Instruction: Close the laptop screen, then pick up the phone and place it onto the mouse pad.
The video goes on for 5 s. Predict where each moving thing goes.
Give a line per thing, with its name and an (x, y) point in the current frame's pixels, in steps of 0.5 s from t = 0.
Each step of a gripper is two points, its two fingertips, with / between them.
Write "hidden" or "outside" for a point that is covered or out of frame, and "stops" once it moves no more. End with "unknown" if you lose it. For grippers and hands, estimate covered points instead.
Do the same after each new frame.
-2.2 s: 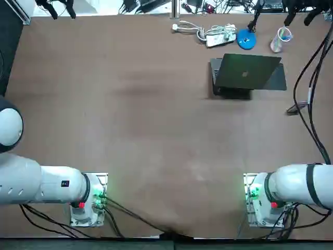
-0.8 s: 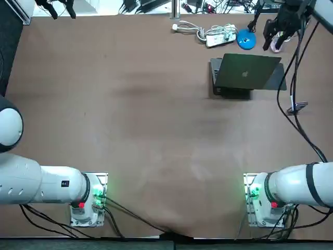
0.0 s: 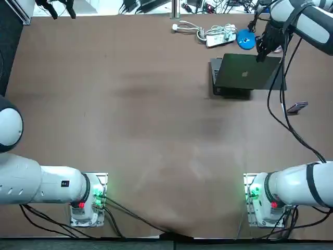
dark grey laptop: (245, 72) (244, 70) (243, 67) (242, 66) (239, 69) (237, 71) stops
right gripper: (258, 61)/(261, 61) (254, 58)/(258, 58) (251, 57)/(254, 57) (247, 59)/(250, 59) (243, 64)/(246, 64) (241, 67)/(245, 67) (249, 64)/(253, 64) (271, 62)/(277, 63) (292, 66)/(302, 71) (300, 73)/(312, 82) (298, 84)/(310, 96)

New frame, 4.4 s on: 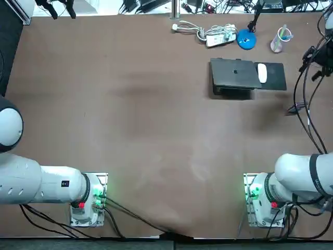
small lavender phone: (297, 108) (297, 108) (297, 108) (297, 108) (297, 108) (297, 105) (296, 101) (296, 98) (294, 74) (289, 63) (284, 61)
right gripper: (300, 71)/(313, 80) (299, 83)/(311, 93) (300, 90)/(310, 103) (300, 92)/(309, 106) (301, 94)/(307, 109) (301, 95)/(306, 107) (300, 94)/(304, 103) (299, 94)/(302, 99) (296, 71)/(298, 76) (290, 60)/(292, 65) (285, 58)/(286, 63)

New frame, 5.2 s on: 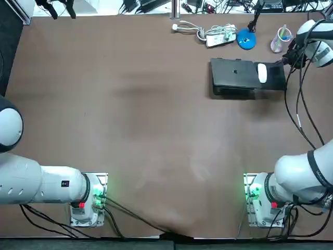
small lavender phone: (282, 61) (279, 57) (278, 59) (276, 60) (276, 60) (276, 60) (276, 61) (276, 64) (275, 68) stops
right gripper: (283, 58)/(285, 63) (279, 55)/(281, 60) (278, 56)/(279, 61) (276, 58)/(278, 62) (276, 58)/(278, 63) (277, 57)/(278, 62) (276, 58)/(278, 63) (277, 58)/(279, 66) (281, 56)/(283, 69) (286, 52)/(289, 69) (290, 46)/(297, 62)

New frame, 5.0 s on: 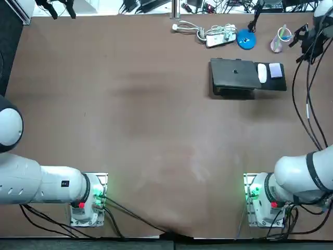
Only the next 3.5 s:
right gripper: (290, 46)/(297, 62) (292, 31)/(304, 44) (292, 19)/(308, 28) (287, 14)/(305, 19) (283, 14)/(302, 16) (282, 19)/(301, 18) (282, 25)/(301, 25) (286, 27)/(306, 27)

